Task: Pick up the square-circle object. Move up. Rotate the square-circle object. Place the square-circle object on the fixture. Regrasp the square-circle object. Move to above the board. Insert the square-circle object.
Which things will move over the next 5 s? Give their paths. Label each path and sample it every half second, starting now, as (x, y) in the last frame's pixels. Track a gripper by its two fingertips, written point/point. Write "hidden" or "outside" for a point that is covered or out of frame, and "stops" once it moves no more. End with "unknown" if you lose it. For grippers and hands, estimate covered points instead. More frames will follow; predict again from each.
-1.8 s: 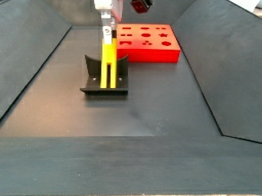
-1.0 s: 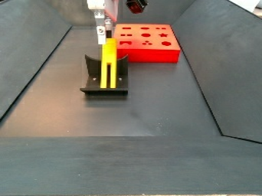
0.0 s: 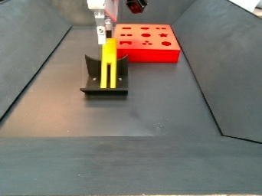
yellow two-pronged square-circle object: (109, 61) (109, 61) (109, 61) (109, 61) (109, 61) (108, 58) (120, 47) (145, 28) (172, 15) stops
gripper: (108, 44)/(104, 44) (108, 44)/(104, 44) (108, 44)/(104, 44) (108, 44)/(104, 44) (108, 44)/(104, 44) (106, 44)/(103, 44) (117, 33)/(115, 32) (141, 13)/(143, 9) outside outside outside/(167, 0)

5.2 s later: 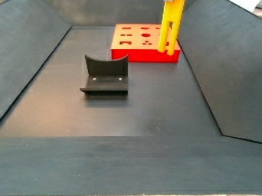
yellow two-pronged square-circle object: (171, 16) (171, 17) (170, 17) (169, 21) (168, 35) (165, 54) (163, 58) stops
gripper: outside/(166, 0) outside/(164, 0) outside (179, 0)/outside (176, 19)/(161, 20) (172, 41)/(158, 41) (171, 45)/(157, 45) (171, 45)/(157, 46) (181, 34)/(148, 34) (186, 17)/(152, 16) (183, 16)/(154, 20)

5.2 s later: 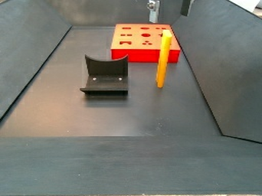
yellow two-pronged square-circle object: (163, 59) (163, 59) (163, 59) (163, 59) (163, 59) (163, 59) (163, 59) (163, 59) (163, 59) (164, 59) (165, 47)
gripper: (182, 15)/(155, 21) (177, 14)/(160, 22) (171, 13)/(167, 24) (166, 12)/(173, 24) (160, 12)/(180, 24) (156, 13)/(184, 23) (153, 15)/(187, 21) (152, 17)/(188, 20) (152, 25)/(187, 25) (150, 47)/(182, 47) (158, 38)/(173, 38)

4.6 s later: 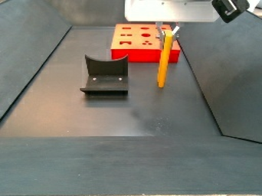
yellow two-pronged square-circle object: (165, 59) (165, 44) (169, 19) (172, 1) (175, 0) hidden hidden hidden (150, 0) stops
gripper: (155, 48)/(175, 48) (159, 33)/(173, 34) (163, 5)/(179, 6) outside outside outside outside outside outside outside outside

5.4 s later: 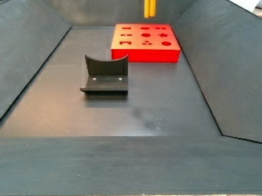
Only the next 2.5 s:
yellow two-pronged square-circle object: (150, 0) (162, 0) (162, 4) (162, 6) (163, 7) (163, 12)
gripper: outside outside outside outside outside (165, 4)/(166, 7)

